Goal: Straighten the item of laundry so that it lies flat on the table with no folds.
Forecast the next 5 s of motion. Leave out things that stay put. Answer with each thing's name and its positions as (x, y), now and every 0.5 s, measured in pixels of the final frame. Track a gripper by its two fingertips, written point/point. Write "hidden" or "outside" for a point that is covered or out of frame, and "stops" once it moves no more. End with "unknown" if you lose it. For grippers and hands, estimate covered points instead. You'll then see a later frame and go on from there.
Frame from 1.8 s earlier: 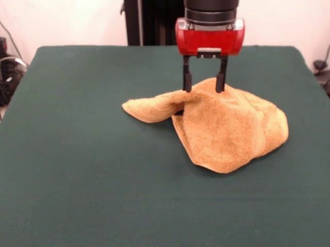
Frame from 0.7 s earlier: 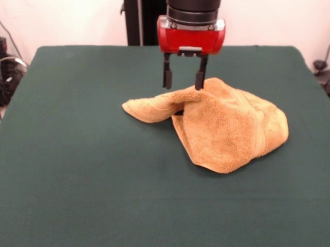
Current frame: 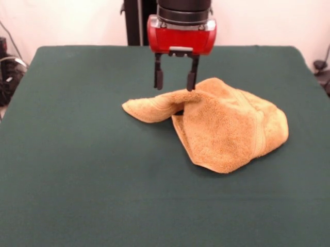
gripper: (187, 90)/(163, 89) (178, 93)/(154, 93) (186, 92)/(163, 93) (197, 92)/(174, 95) (196, 96)/(171, 100) (168, 104)/(142, 107) (143, 110)/(117, 112) (157, 111)/(132, 113) (161, 110)/(136, 113) (167, 110)/(142, 113) (168, 113)/(144, 116)

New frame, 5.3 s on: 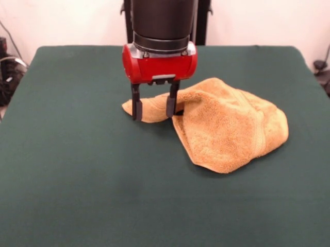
gripper: (168, 116)/(143, 119) (172, 118)/(147, 121) (177, 120)/(153, 123) (184, 126)/(161, 130) (190, 133)/(167, 137) (194, 135)/(172, 139) (193, 132)/(171, 136) (185, 126)/(162, 128) (176, 117)/(154, 119) (182, 107)/(161, 109) (188, 105)/(169, 107)

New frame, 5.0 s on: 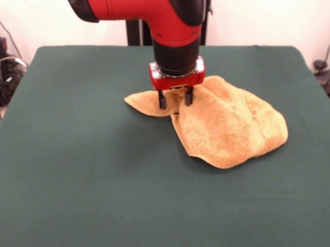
gripper: (187, 105)/(168, 108) (185, 113)/(166, 116) (183, 116)/(165, 120) (184, 118)/(166, 121) (188, 122)/(188, 122) (188, 125)/(188, 125) (183, 126)/(183, 126) (175, 135)/(175, 135) (167, 144)/(167, 144) (149, 137)/(143, 136) (156, 134)/(136, 129)

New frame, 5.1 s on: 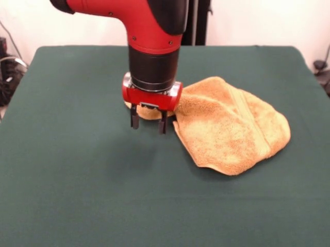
gripper: (158, 134)/(138, 129) (174, 135)/(154, 131) (190, 138)/(169, 134) (198, 139)/(177, 136) (200, 141)/(181, 138) (193, 139)/(193, 139) (193, 139)/(193, 139) (194, 136)/(194, 136) (201, 127)/(201, 127) (202, 130)/(202, 130) (205, 137)/(205, 137)

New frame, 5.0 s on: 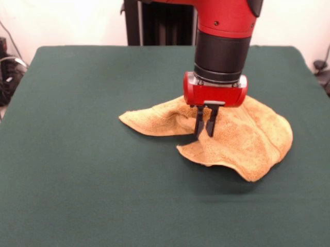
orange towel: (220, 129) (212, 137) (208, 141) (206, 143) (203, 145) (200, 147) (198, 149) (195, 153) (192, 159) stops
gripper: (204, 138)/(204, 138) (190, 143)/(190, 143) (184, 148)/(184, 148) (183, 149)/(183, 149) (179, 152)/(179, 152) (175, 154)/(175, 154) (172, 155)/(172, 155) (168, 156)/(168, 156) (182, 158)/(157, 156) (182, 158)/(157, 156) (179, 154)/(153, 151)

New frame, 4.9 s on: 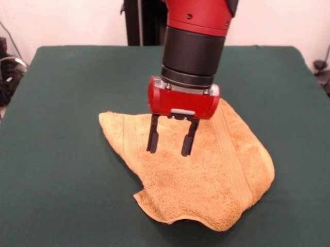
gripper: (182, 157)/(156, 154) (172, 145)/(148, 142) (177, 142)/(153, 139) (185, 137)/(161, 134) (192, 131)/(169, 128) (201, 122)/(180, 119) (213, 114)/(192, 112) (229, 105)/(208, 103) (242, 100)/(222, 99) (251, 103)/(230, 103) (257, 109)/(236, 109)

